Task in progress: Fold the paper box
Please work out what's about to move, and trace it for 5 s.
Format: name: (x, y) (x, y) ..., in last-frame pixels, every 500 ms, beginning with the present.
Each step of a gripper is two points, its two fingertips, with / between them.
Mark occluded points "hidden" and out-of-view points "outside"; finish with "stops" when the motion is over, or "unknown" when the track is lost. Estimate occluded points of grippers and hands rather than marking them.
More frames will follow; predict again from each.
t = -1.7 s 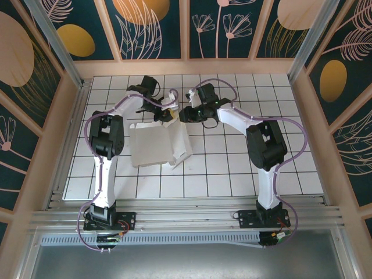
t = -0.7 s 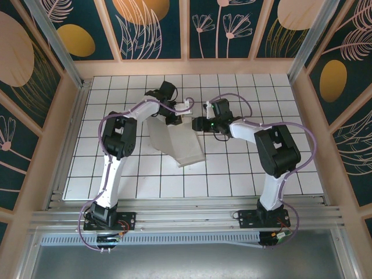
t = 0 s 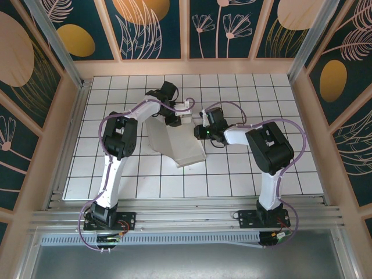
white paper box: (174, 139) (171, 139) (169, 138) (166, 137) (164, 136) (163, 136) (166, 136) (180, 128) (192, 122) (194, 123) (194, 125)
robot's left gripper: (178, 118)/(179, 124) (177, 120)/(178, 122) (176, 121)/(176, 121) (176, 121)/(176, 121) (176, 120)/(176, 120) (175, 117)/(176, 121) (175, 119)/(176, 119) (181, 107)/(181, 107) (186, 88)/(186, 88) (195, 95)/(195, 95) (199, 97)/(199, 97)
robot's right gripper: (195, 132)/(197, 132) (193, 133)/(195, 133) (190, 133)/(193, 133) (187, 134)/(191, 134) (185, 134)/(189, 134) (185, 134)/(189, 134) (184, 130)/(191, 130) (201, 106)/(213, 106) (217, 99)/(229, 100) (212, 104)/(220, 107) (215, 102)/(224, 105)

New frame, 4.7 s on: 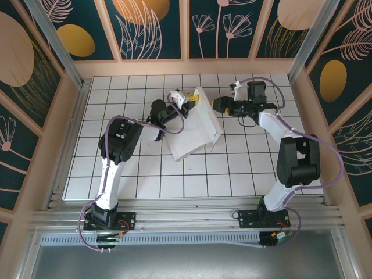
white paper box: (193, 124) (195, 126) (197, 127) (196, 129) (187, 132) (183, 134) (183, 137) (184, 140) stops
robot's left gripper: (196, 96)/(196, 96) (201, 98)/(201, 98) (203, 95)/(206, 99) (193, 97)/(201, 107) (175, 76)/(183, 74) (186, 95)/(192, 93) (181, 103)/(186, 102) (176, 109)/(181, 108) (172, 109)/(180, 107) (171, 104)/(180, 102) (178, 103)/(185, 102)
robot's right gripper: (211, 106)/(219, 108) (216, 104)/(224, 107) (214, 111)/(220, 114) (210, 112)/(216, 114) (200, 118)/(206, 116) (195, 120)/(200, 117) (194, 119)/(198, 115) (184, 122)/(195, 111) (210, 127)/(226, 125) (222, 130)/(230, 132) (214, 124)/(221, 129)

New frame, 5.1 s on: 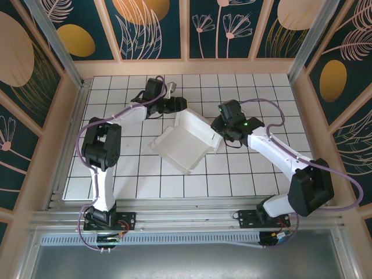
white paper box: (187, 140) (187, 141) (187, 142) (189, 142) (189, 143) (182, 147) (178, 149) (176, 151) (177, 150) (178, 149) (188, 133)
robot's left gripper: (179, 107)/(186, 105) (180, 108)/(186, 107) (179, 109)/(185, 108) (178, 110)/(184, 109) (179, 110)/(185, 109) (178, 111)/(184, 110) (174, 110)/(183, 109) (151, 122)/(164, 122) (157, 124)/(169, 128) (165, 127)/(176, 132) (171, 118)/(184, 122)
robot's right gripper: (215, 125)/(222, 130) (212, 128)/(219, 134) (215, 129)/(223, 136) (220, 125)/(226, 131) (219, 125)/(223, 129) (215, 130)/(219, 134) (216, 127)/(224, 131) (207, 138)/(216, 136) (203, 149)/(209, 145) (212, 147)/(214, 145) (219, 144)/(220, 144)

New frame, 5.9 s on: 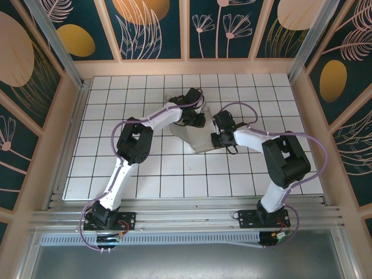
robot's right gripper: (216, 142)/(219, 142) (216, 141)/(220, 142) (218, 144)/(220, 144) (215, 145)/(216, 145) (214, 141)/(215, 141) (214, 138)/(215, 139) (214, 129)/(214, 131) (222, 124)/(226, 126) (226, 144)/(226, 144) (220, 146)/(220, 146) (218, 138)/(218, 138)

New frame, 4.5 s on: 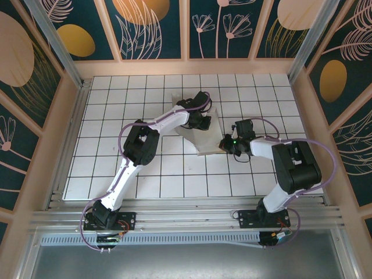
robot's right gripper: (220, 146)/(220, 147) (218, 138)/(218, 139) (218, 134)/(218, 134) (215, 136)/(215, 136) (210, 151)/(210, 151) (207, 145)/(207, 145) (208, 143)/(208, 143) (231, 143)/(235, 147) (221, 147)/(223, 151) (219, 146)/(219, 146) (217, 135)/(217, 135)

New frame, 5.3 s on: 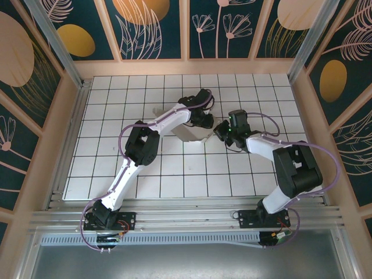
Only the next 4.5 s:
white paper box: (188, 121) (189, 119) (189, 123) (190, 125) (191, 125) (186, 130) (183, 136) (185, 139) (185, 139) (178, 140)
robot's left gripper: (206, 125)/(210, 126) (199, 101)/(206, 102) (161, 87)/(169, 90) (152, 76)/(166, 78) (182, 106)/(188, 107) (201, 132)/(203, 132) (203, 145)/(204, 145) (206, 147)/(206, 147) (206, 146)/(207, 145) (194, 146)/(199, 145)
robot's right gripper: (215, 131)/(215, 131) (217, 131)/(217, 131) (217, 121)/(217, 122) (219, 109)/(219, 109) (218, 112)/(219, 112) (212, 119)/(212, 119) (213, 123)/(213, 123) (207, 129)/(208, 129) (205, 132)/(205, 132) (205, 133)/(205, 133)

